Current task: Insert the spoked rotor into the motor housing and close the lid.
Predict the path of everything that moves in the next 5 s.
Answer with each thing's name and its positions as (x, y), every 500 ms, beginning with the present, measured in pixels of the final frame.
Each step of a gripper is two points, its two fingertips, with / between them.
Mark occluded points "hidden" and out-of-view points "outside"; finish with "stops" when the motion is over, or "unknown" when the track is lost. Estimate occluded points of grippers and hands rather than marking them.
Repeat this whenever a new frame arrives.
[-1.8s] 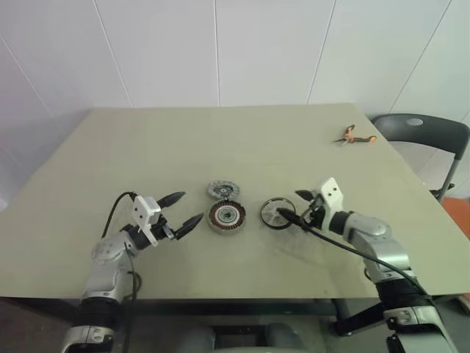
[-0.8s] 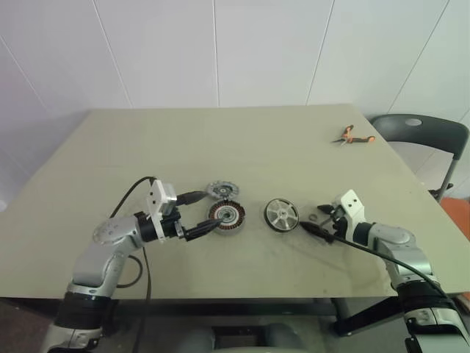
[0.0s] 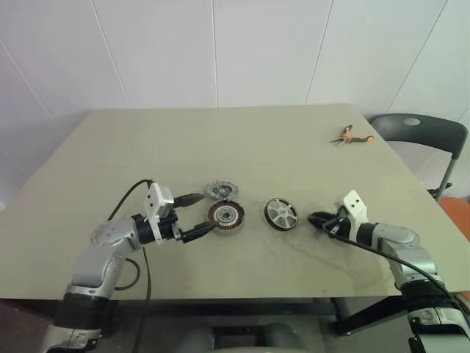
small metal ring: (313, 218) (275, 207) (235, 197) (227, 209) (222, 214) stops
left gripper: (206, 196)/(220, 222) (201, 197)/(215, 224) (197, 200)/(211, 225) (190, 205)/(206, 229) (185, 206)/(202, 229) stops
right gripper: (310, 215)/(308, 218) (274, 203)/(271, 208) (234, 193)/(231, 201) (226, 205)/(225, 213) (221, 211)/(220, 217) (220, 211)/(219, 217) (220, 211)/(219, 217) (219, 212)/(218, 218) (217, 210)/(217, 215) (218, 209)/(218, 214) (217, 214)/(217, 219)

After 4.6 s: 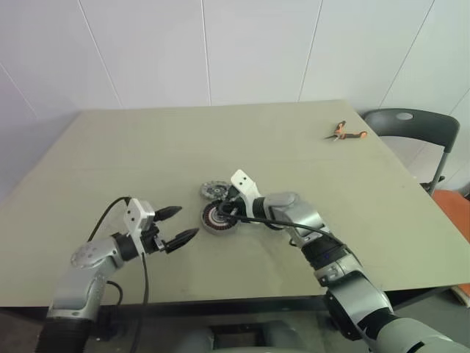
spoked rotor: (277, 214) (273, 213) (276, 214) (277, 214) (278, 214) (278, 214) (278, 214) (274, 213) (269, 212) (266, 212) (263, 209)
left gripper: (182, 207)/(199, 228) (184, 205)/(201, 227) (184, 205)/(201, 227) (184, 203)/(201, 226) (184, 201)/(201, 224) (188, 202)/(204, 226) (193, 202)/(208, 227) (195, 203)/(209, 228) (194, 205)/(208, 230) stops
right gripper: (218, 210)/(218, 214) (217, 215)/(217, 220) (216, 207)/(217, 213) (217, 199)/(218, 203) (218, 190)/(218, 193) (263, 190)/(267, 198) (300, 201)/(308, 216) (288, 215)/(299, 229) (272, 212)/(285, 225) (268, 213)/(279, 223) (266, 212)/(272, 218)

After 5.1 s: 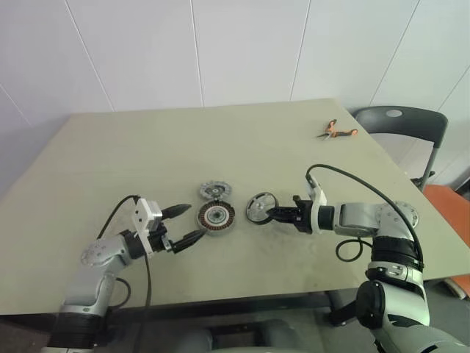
spoked rotor: (262, 208) (248, 180) (223, 201) (210, 210) (211, 209) (214, 210) (216, 211) stops
left gripper: (192, 205)/(206, 230) (183, 201)/(198, 225) (176, 204)/(194, 227) (175, 204)/(194, 226) (177, 204)/(195, 225) (178, 204)/(197, 226) (177, 207)/(196, 228) (178, 208)/(196, 230) (178, 209)/(197, 231) (175, 215)/(193, 236) (171, 218)/(188, 239)
right gripper: (266, 211)/(270, 216) (254, 184)/(258, 191) (231, 204)/(235, 213) (217, 212)/(224, 221) (217, 211)/(223, 221) (220, 213)/(226, 222) (223, 214)/(227, 223) (223, 215)/(228, 224) (223, 215)/(228, 224) (223, 203)/(228, 222) (230, 202)/(233, 215)

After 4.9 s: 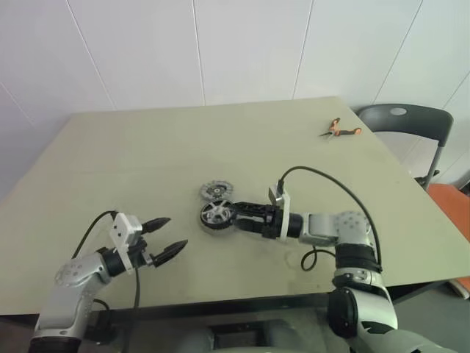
spoked rotor: (218, 213) (218, 216) (219, 216) (221, 217) (223, 216) (223, 216) (222, 217) (225, 216) (228, 215) (236, 224) (219, 221)
round motor housing with copper coils: (218, 218) (218, 218) (219, 218) (221, 219) (223, 219) (223, 218) (222, 219) (225, 218) (229, 217) (236, 226) (219, 222)
round gray lid: (217, 190) (216, 191) (218, 190) (220, 191) (222, 191) (222, 191) (222, 192) (229, 192) (238, 192) (254, 202) (254, 214)
left gripper: (171, 218)/(188, 240) (173, 215)/(189, 238) (175, 211)/(192, 232) (175, 209)/(192, 230) (177, 213)/(195, 234) (179, 216)/(198, 235) (179, 216)/(198, 235) (178, 217)/(198, 236) (178, 218)/(198, 237) (177, 218)/(197, 237) (173, 218)/(194, 236)
right gripper: (228, 207)/(233, 222) (235, 185)/(236, 187) (228, 206)/(228, 211) (219, 203)/(225, 211) (227, 210)/(230, 215) (237, 194)/(245, 227) (241, 191)/(248, 230) (240, 194)/(245, 229) (238, 198)/(240, 228) (240, 209)/(244, 239) (207, 208)/(217, 235)

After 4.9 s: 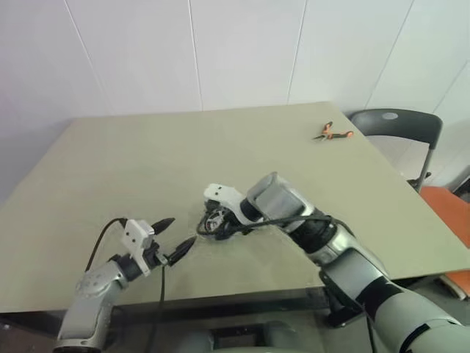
spoked rotor: (220, 221) (218, 219) (216, 219) (216, 222) (214, 225) (218, 225) (218, 224) (211, 225) (204, 226) stops
round motor housing with copper coils: (220, 223) (218, 221) (216, 221) (216, 225) (214, 228) (218, 227) (218, 227) (211, 228) stops
round gray lid: (254, 213) (255, 217) (254, 219) (253, 222) (252, 224) (257, 223) (257, 223) (249, 222) (242, 221) (240, 215) (241, 215)
left gripper: (175, 218)/(196, 236) (166, 218)/(188, 236) (159, 218)/(180, 237) (157, 214)/(179, 233) (158, 210)/(180, 229) (167, 205)/(187, 225) (184, 197)/(201, 220) (194, 195)/(209, 219) (199, 194)/(213, 218) (206, 213)/(206, 217) (207, 221)/(208, 223)
right gripper: (208, 207)/(220, 237) (203, 212)/(209, 230) (201, 205)/(204, 218) (205, 183)/(205, 197) (225, 186)/(224, 197) (256, 193)/(258, 196) (272, 224)/(278, 236) (261, 223)/(272, 239) (244, 212)/(259, 230) (235, 213)/(250, 230) (233, 211)/(250, 230)

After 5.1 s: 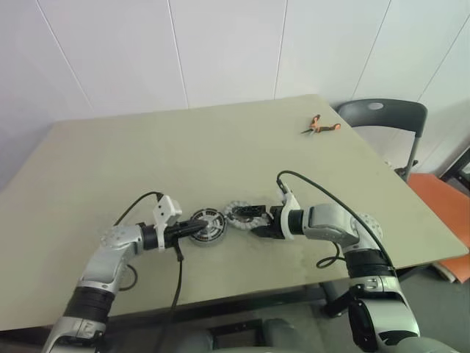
round gray lid: (242, 215) (245, 215) (242, 215) (242, 215) (242, 215) (242, 213) (242, 206) (232, 198) (222, 195) (218, 199) (216, 199)
left gripper: (208, 222)/(208, 224) (209, 221)/(209, 224) (208, 221)/(208, 224) (208, 221)/(208, 224) (208, 221)/(208, 224) (209, 221)/(209, 224) (209, 221)/(209, 224) (199, 221)/(199, 224) (191, 221)/(191, 224) (190, 220)/(190, 223) (178, 218)/(178, 220)
right gripper: (232, 211)/(250, 230) (234, 213)/(243, 223) (234, 214)/(238, 219) (231, 210)/(247, 227) (241, 214)/(255, 231) (246, 214)/(253, 226) (246, 213)/(249, 220) (236, 208)/(238, 212) (230, 205)/(231, 208) stops

